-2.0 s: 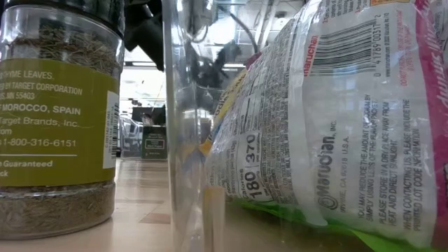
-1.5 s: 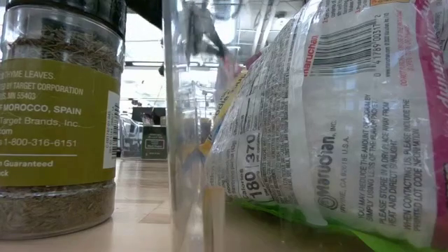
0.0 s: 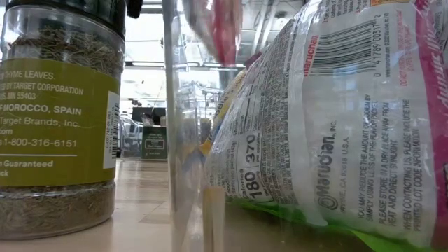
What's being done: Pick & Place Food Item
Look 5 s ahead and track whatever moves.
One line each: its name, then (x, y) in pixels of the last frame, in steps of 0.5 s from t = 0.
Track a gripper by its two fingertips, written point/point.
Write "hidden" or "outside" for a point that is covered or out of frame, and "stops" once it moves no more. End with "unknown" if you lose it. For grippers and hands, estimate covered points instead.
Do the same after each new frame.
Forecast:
pink ramen packet: (217, 11) (222, 47) (227, 62) (228, 66) (228, 66) (228, 66) (228, 66) (228, 66) (228, 66) (228, 74) (228, 85)
robot's left gripper: outside (226, 2)/(226, 2) (233, 47)/(233, 47) (232, 52)/(233, 51) (227, 62)/(241, 41) (226, 41)/(242, 8) outside outside outside (206, 65)/(206, 65) (197, 72)/(197, 72)

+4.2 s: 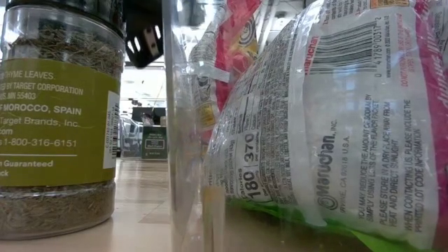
pink ramen packet: (228, 66) (228, 80) stops
robot's left gripper: (199, 20)/(199, 20) (201, 80)/(201, 80) (195, 71)/(195, 71) (194, 66)/(194, 66) outside outside outside outside outside outside outside

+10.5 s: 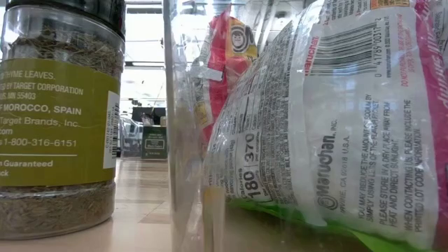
robot's left gripper: outside outside outside outside outside outside outside outside (115, 12)/outside (119, 16)/outside (139, 18)/outside

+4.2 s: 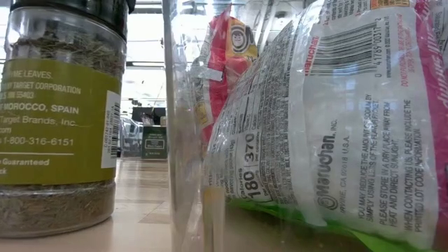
thyme jar with green label: (59, 114) (56, 114) (53, 114) (50, 114) (50, 114) (50, 114) (49, 114) (48, 114) (46, 113) (38, 112) (35, 111)
robot's left gripper: (115, 14)/outside (124, 20)/outside (135, 13)/outside (129, 55)/outside (135, 78)/outside (131, 91)/outside (126, 84)/(3, 44) (126, 82)/(9, 43) (125, 82)/(13, 43) (124, 80)/(18, 43) (120, 76)/(5, 33)

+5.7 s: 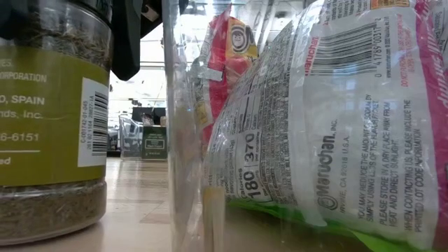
thyme jar with green label: (41, 111) (41, 111) (48, 14) hidden (185, 12) (196, 36) (201, 52) hidden hidden hidden hidden
robot's left gripper: (120, 76)/(4, 33) (120, 76)/(4, 34) outside outside (200, 14)/outside (191, 58)/(201, 53) (192, 65)/(204, 60) (181, 104)/(191, 102) (178, 116)/(189, 113) (180, 126)/(192, 124) (181, 126)/(194, 124)

